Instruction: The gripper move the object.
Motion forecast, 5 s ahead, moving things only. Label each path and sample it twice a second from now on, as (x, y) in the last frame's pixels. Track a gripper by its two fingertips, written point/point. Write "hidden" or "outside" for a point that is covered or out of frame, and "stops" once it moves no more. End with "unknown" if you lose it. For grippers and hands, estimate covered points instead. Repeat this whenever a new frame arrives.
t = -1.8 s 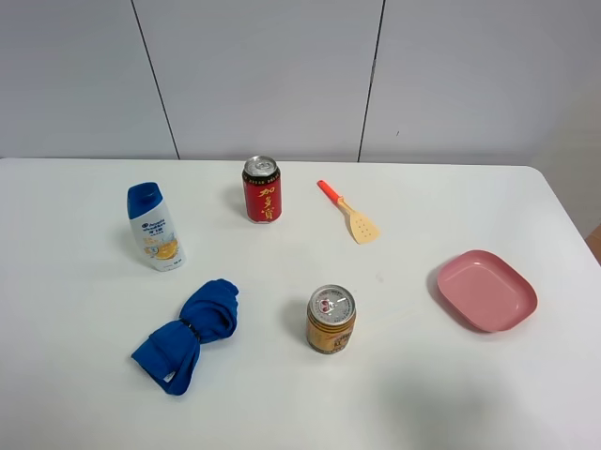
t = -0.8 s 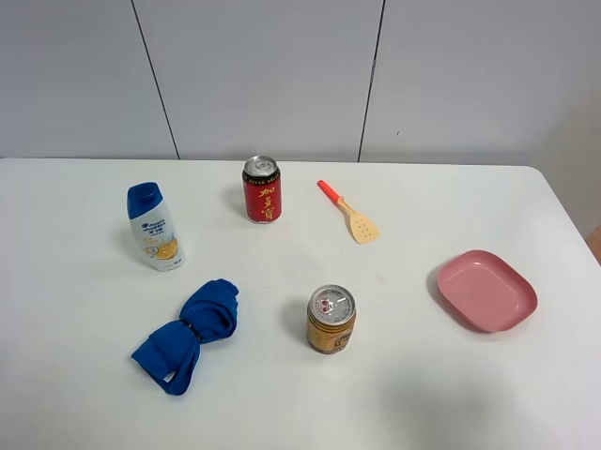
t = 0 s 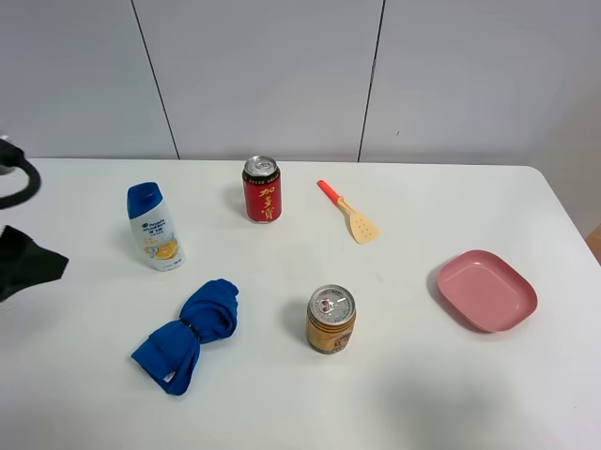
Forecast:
rolled blue cloth: (187, 335) (187, 335) (187, 335) (187, 335) (187, 335) (187, 335) (201, 298) (254, 202) (343, 143) (422, 104) (441, 140)
black robot gripper: (61, 278)/(68, 261) (145, 294)/(151, 280) (189, 315)/(190, 295) (202, 335)/(188, 307) (214, 348)/(177, 315) (209, 350)/(179, 320) (215, 308)/(200, 288) (267, 213)/(252, 193) (356, 154)/(341, 135) (436, 117)/(422, 98) (453, 153)/(438, 135)

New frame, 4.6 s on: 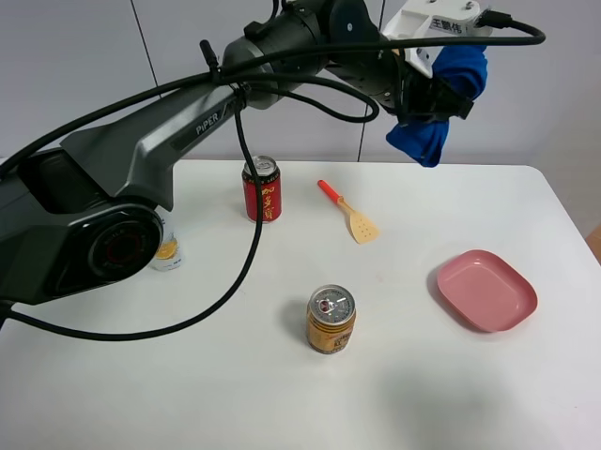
rolled blue cloth: (439, 101) (442, 150) (442, 190) (436, 203) (432, 213) (435, 224) (438, 230) stops
black robot gripper: (452, 114)/(438, 96) (453, 163)/(439, 145) (452, 203)/(438, 185) (447, 216)/(433, 198) (444, 225)/(429, 207) (445, 221)/(426, 198) (447, 216)/(424, 189) outside outside outside outside

